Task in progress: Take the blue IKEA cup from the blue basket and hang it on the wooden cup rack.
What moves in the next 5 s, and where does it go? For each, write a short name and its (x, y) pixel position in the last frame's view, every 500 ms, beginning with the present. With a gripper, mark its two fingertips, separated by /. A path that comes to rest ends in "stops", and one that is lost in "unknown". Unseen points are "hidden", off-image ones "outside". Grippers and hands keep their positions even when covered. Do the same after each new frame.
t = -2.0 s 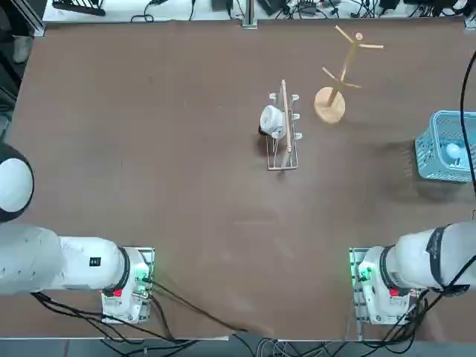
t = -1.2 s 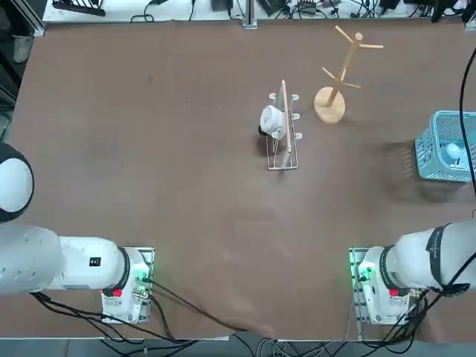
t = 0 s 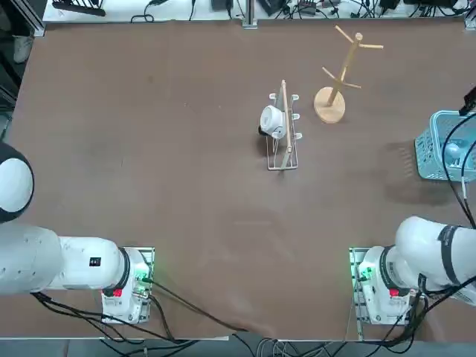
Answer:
right gripper: (462, 114)/(475, 118) (455, 132)/(475, 135) (448, 139)/(470, 136) (444, 146)/(465, 142) (442, 149)/(463, 145) (442, 151)/(463, 147) (442, 153)/(462, 149) (443, 155)/(462, 151) (443, 156)/(461, 152) (443, 155)/(457, 151) (445, 150)/(458, 147)

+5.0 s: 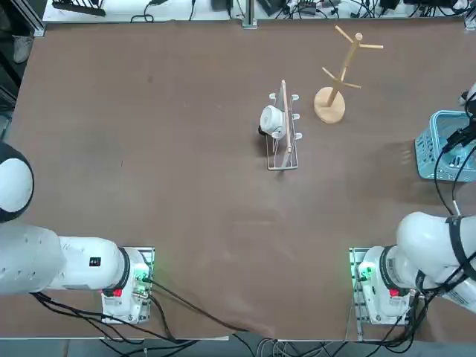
light blue cup: (457, 151) (470, 139) (475, 112) (475, 77) (455, 45) (429, 27) (404, 28) (391, 28) (382, 29) (377, 30) (375, 32)
right gripper: (445, 150)/(458, 147) (463, 134)/(475, 134) outside outside (461, 36)/(466, 31) (437, 19)/(440, 14) (411, 20)/(413, 16) (398, 21)/(400, 16) (388, 21)/(390, 17) (383, 23)/(385, 19) (380, 25)/(383, 20)

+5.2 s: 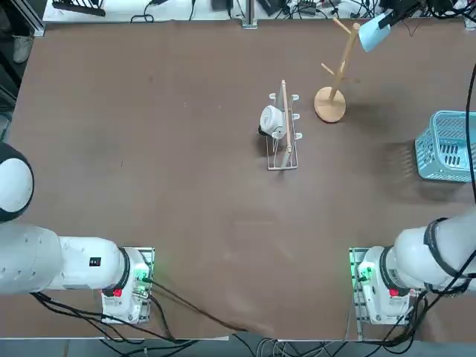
light blue cup: (374, 33) (374, 49) (372, 52) stops
right gripper: (379, 25)/(382, 20) (382, 26)/(380, 11) (389, 20)/(383, 6) (395, 16)/(387, 3) outside outside outside (445, 22)/(417, 15) stops

